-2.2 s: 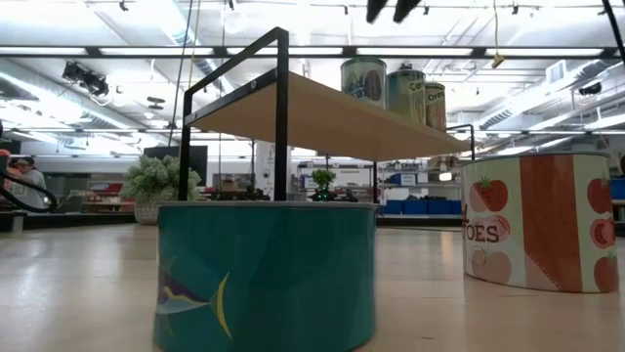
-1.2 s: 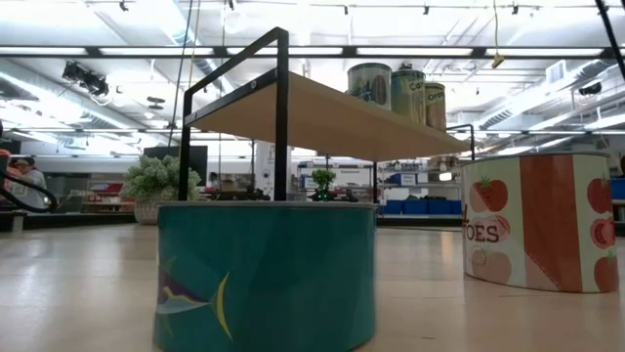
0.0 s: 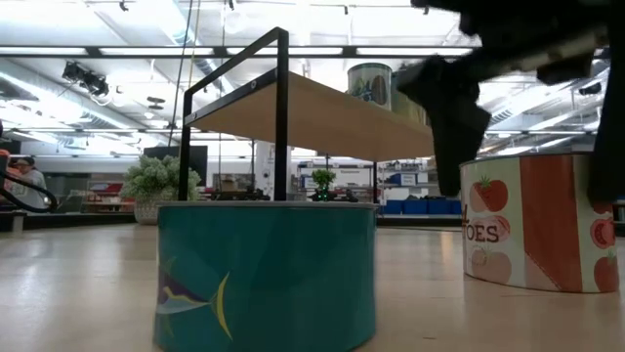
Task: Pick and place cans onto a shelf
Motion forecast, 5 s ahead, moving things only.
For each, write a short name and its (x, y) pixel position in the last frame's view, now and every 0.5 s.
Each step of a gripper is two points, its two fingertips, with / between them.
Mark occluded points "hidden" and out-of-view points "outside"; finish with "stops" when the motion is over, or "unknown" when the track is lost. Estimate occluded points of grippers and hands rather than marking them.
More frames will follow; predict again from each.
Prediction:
red and white tomato can: (539, 222) (500, 147) (367, 47) (355, 68) (344, 89) stops
teal tuna can: (266, 279) (266, 279) (266, 279) (266, 279) (266, 279) (266, 279) (266, 279) (284, 265) (325, 240) (368, 215) (364, 214)
robot's left gripper: outside outside outside outside outside outside (225, 145)/(133, 78) (292, 193)/(167, 206) (284, 270)/(173, 310) (347, 88)/(329, 31) (311, 84)/(306, 44)
robot's right gripper: (588, 198)/(446, 194) (522, 145)/(447, 156) (368, 34)/(356, 53) (349, 83)/(337, 89) (349, 73)/(335, 78) outside outside outside outside outside (480, 48)/(470, 81)

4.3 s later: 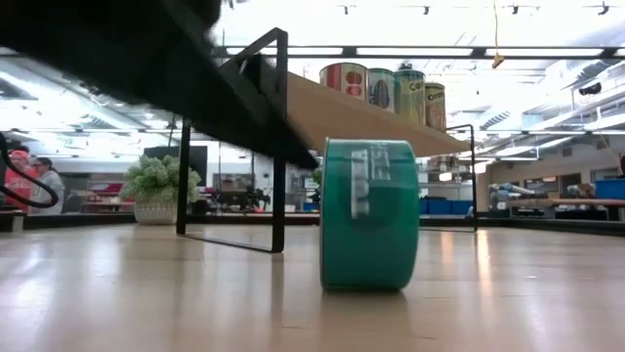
teal tuna can: (369, 215) (365, 214) (361, 213) (359, 213) (356, 213) (393, 213) (430, 213) (472, 214) (506, 214) (531, 211) (503, 212)
robot's left gripper: (305, 179)/(241, 150) (372, 55)/outside (237, 66)/(209, 19) outside outside outside outside outside outside outside outside
robot's right gripper: outside outside/(482, 15) (409, 116)/(425, 150) (307, 76)/(362, 113) (306, 180)/(373, 186) (315, 196)/(379, 198) (381, 99)/(383, 108) (532, 143)/(471, 146) (523, 214)/(469, 201) (532, 201)/(508, 197) (560, 136)/(539, 139)

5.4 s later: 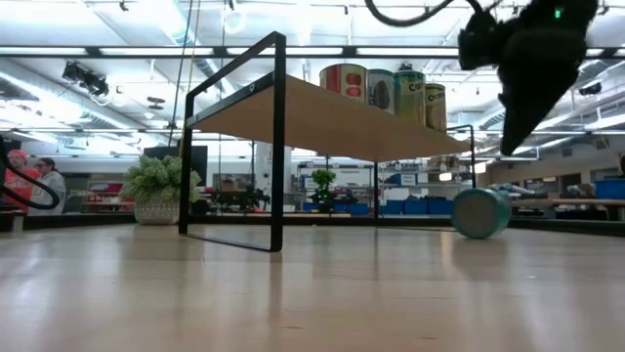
teal tuna can: (481, 213) (489, 213) (495, 213) (498, 209) (501, 205) hidden hidden hidden hidden hidden hidden
robot's right gripper: (508, 153)/(507, 156) (489, 173)/(500, 173) (468, 184)/(505, 185) (473, 227)/(498, 218) (500, 211)/(510, 209) outside outside outside outside outside outside

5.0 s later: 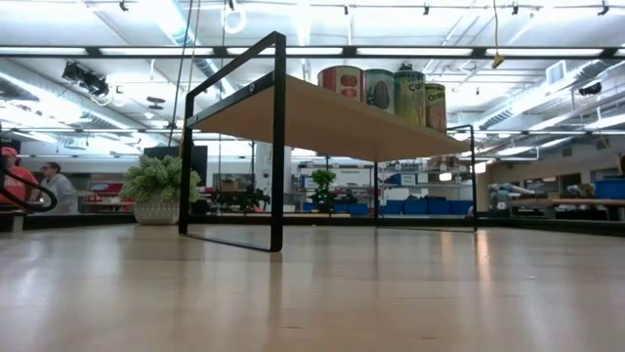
teal tuna can: hidden (283, 0) (281, 84) hidden hidden hidden hidden hidden hidden hidden hidden
robot's left gripper: outside outside (274, 86)/(268, 94) (278, 100)/(265, 109) (287, 80)/(277, 86) (289, 72)/(287, 65) (278, 28)/(277, 20) outside outside (194, 11)/(194, 11) (170, 43)/(169, 43)
robot's right gripper: outside outside outside outside outside outside outside outside outside (473, 45)/(473, 45) (475, 66)/(475, 66)

